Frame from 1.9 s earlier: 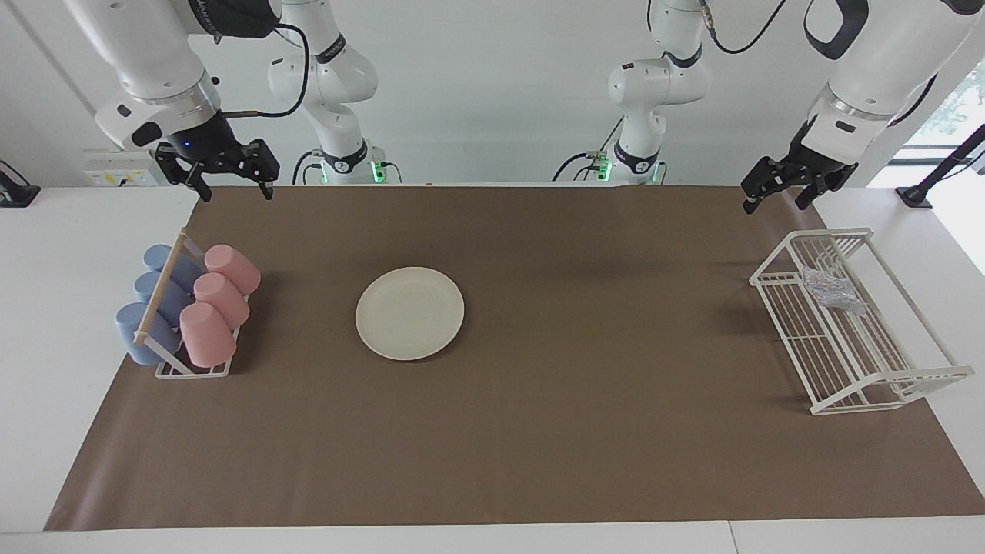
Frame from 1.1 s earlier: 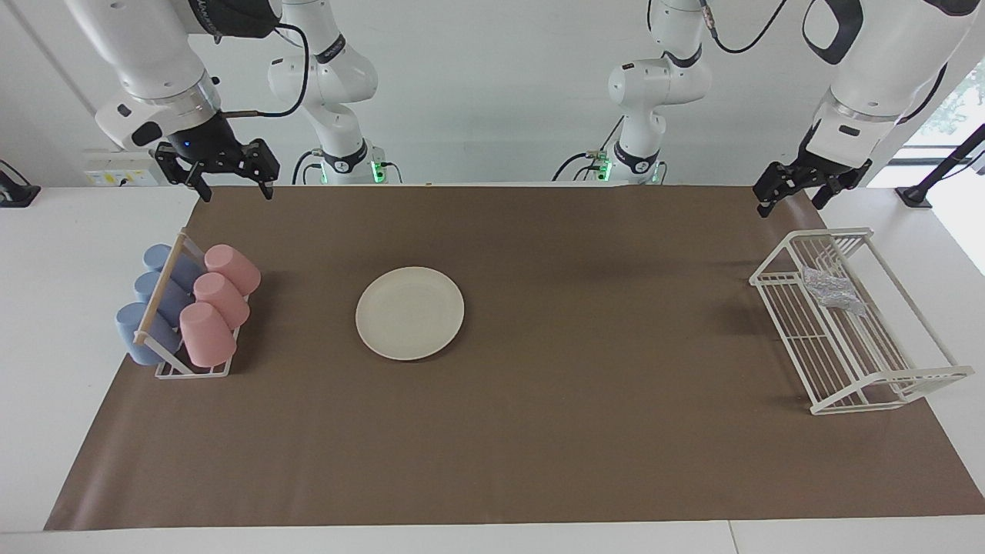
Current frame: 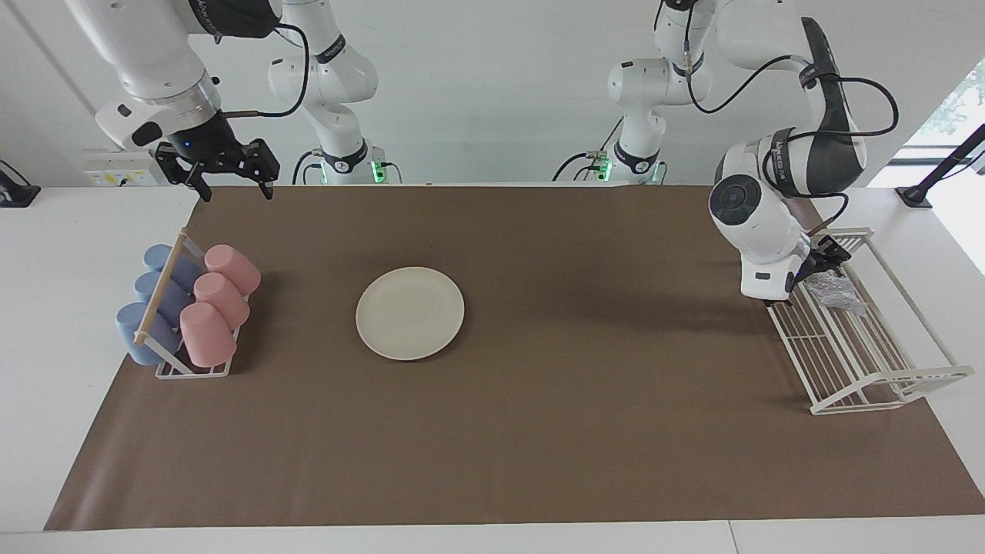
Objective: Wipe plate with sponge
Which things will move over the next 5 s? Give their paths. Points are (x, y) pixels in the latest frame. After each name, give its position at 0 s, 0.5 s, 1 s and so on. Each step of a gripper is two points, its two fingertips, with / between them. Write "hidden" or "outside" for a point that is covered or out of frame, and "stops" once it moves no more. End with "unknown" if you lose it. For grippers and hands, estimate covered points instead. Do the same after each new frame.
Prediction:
silvery mesh sponge: (833, 289) (834, 291) (839, 294) (841, 293) (814, 275) (741, 256) (698, 242) (644, 224) (598, 209) (579, 196) (576, 193)
robot's left gripper: (790, 300)/(835, 273) (800, 304)/(844, 277) (822, 298)/(832, 291) (832, 294)/(835, 293) (814, 267)/(817, 266) (749, 259)/(750, 258) (704, 241)/(705, 240) (654, 220)/(654, 220) (609, 202)/(609, 203) (591, 195)/(591, 196) (589, 189)/(589, 190)
robot's right gripper: (210, 198)/(268, 197) (210, 196)/(268, 195) (211, 190)/(265, 196) (250, 182)/(294, 201) (279, 175)/(315, 204) (371, 163)/(393, 197) (419, 160)/(437, 193) (497, 160)/(508, 194) (560, 180)/(568, 212) stops

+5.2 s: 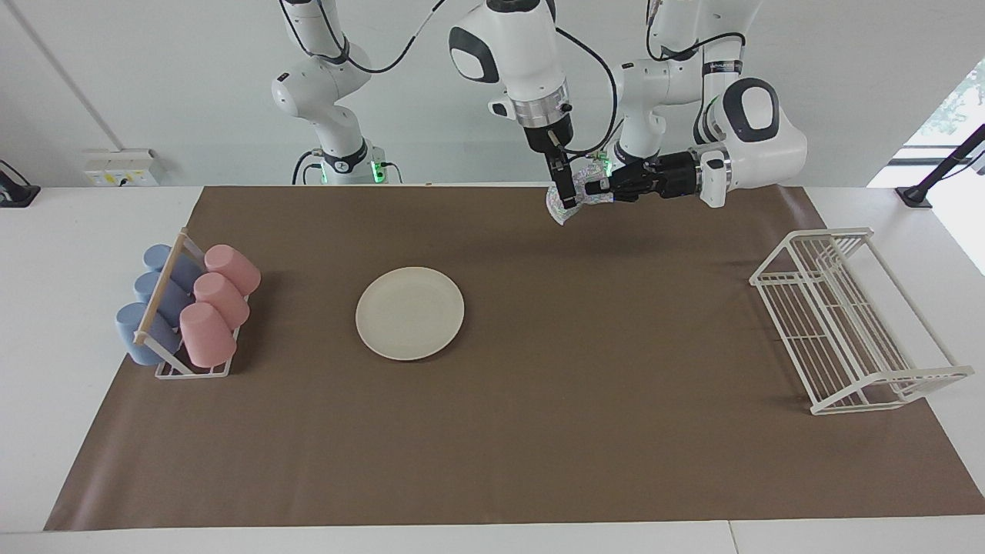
silvery mesh sponge: (576, 192) (579, 188) (576, 190) (531, 224) (466, 274) (441, 291) (411, 305) (418, 304) (421, 302) (401, 308) (438, 297)
robot's left gripper: (589, 189)/(589, 190) (587, 187)/(587, 188) (591, 181)/(588, 192) (599, 176)/(594, 196) (601, 192)/(603, 210) (615, 198)/(630, 217) (626, 193)/(641, 214) (630, 201)/(648, 219) (631, 203)/(649, 218) stops
robot's right gripper: (563, 181)/(572, 207) (570, 196)/(572, 200) (566, 199)/(568, 203) (495, 249)/(498, 252) (442, 291)/(444, 295) (429, 302)/(431, 305) (381, 322)/(384, 324) (424, 308)/(426, 311) (411, 314)/(413, 316) (382, 323)/(385, 326) (430, 307)/(433, 309)

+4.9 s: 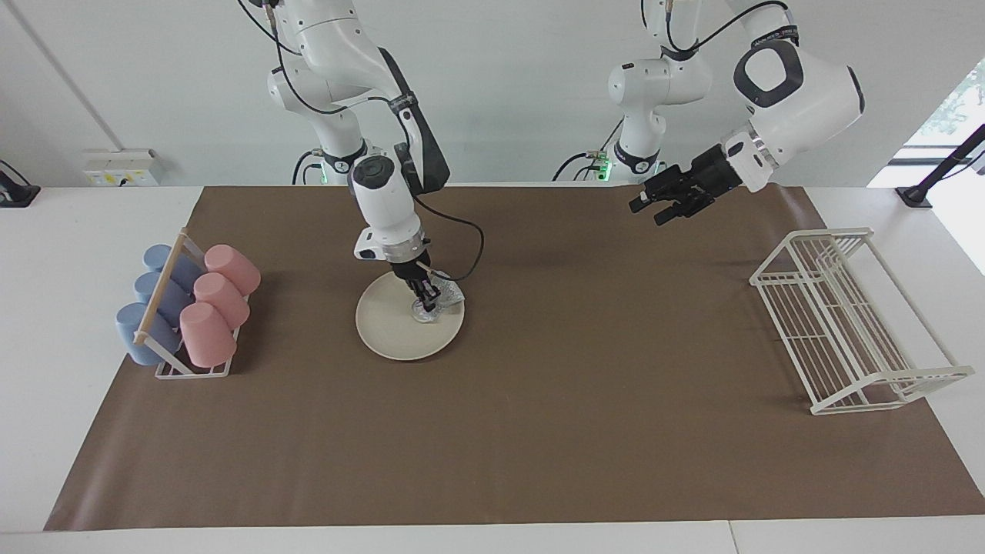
silvery mesh sponge: (437, 297) (445, 296) (480, 270) (515, 244) (549, 218) (559, 217) (562, 219) (563, 222) (580, 231) (609, 241) (694, 255)
robot's left gripper: (634, 208)/(656, 220) (637, 210)/(660, 221) (638, 211)/(661, 221) (624, 196)/(635, 211) (588, 189)/(595, 213) (570, 192)/(578, 214) (570, 204)/(571, 206) (572, 206)/(572, 207) (585, 216)/(586, 217) (625, 232)/(625, 232) (688, 244)/(690, 243)
robot's right gripper: (426, 309)/(429, 311) (435, 304)/(438, 307) (482, 255)/(484, 259) (533, 228)/(535, 232) (545, 223)/(547, 227) (551, 221)/(553, 225) (551, 223)/(553, 227) (548, 219)/(554, 232) (480, 221)/(509, 249) (359, 214)/(406, 229) (315, 221)/(368, 225)

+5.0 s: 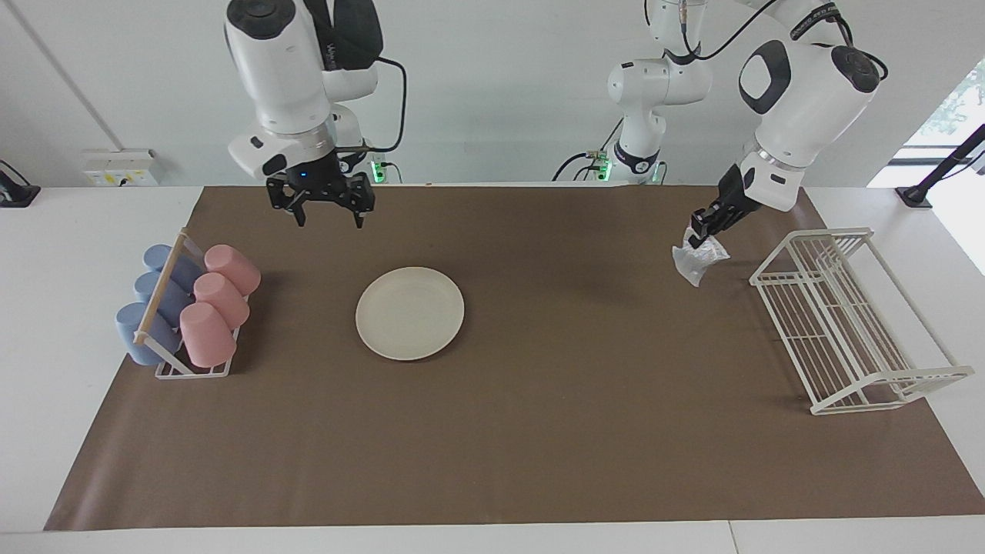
silvery mesh sponge: (699, 255) (782, 258) (842, 276) (855, 289) (853, 310) stops
robot's left gripper: (693, 244)/(695, 243) (775, 242)/(778, 241) (838, 264)/(841, 262) (841, 293)/(844, 292) (836, 299)/(839, 298) (829, 304)/(849, 297) (811, 307)/(864, 288) (794, 309)/(846, 288) (799, 264)/(842, 241) (760, 187)/(804, 174) (741, 200)/(784, 191)
robot's right gripper: (309, 223)/(363, 225) (270, 226)/(325, 224) (260, 223)/(315, 221) (231, 228)/(288, 223) (222, 227)/(278, 223) stops

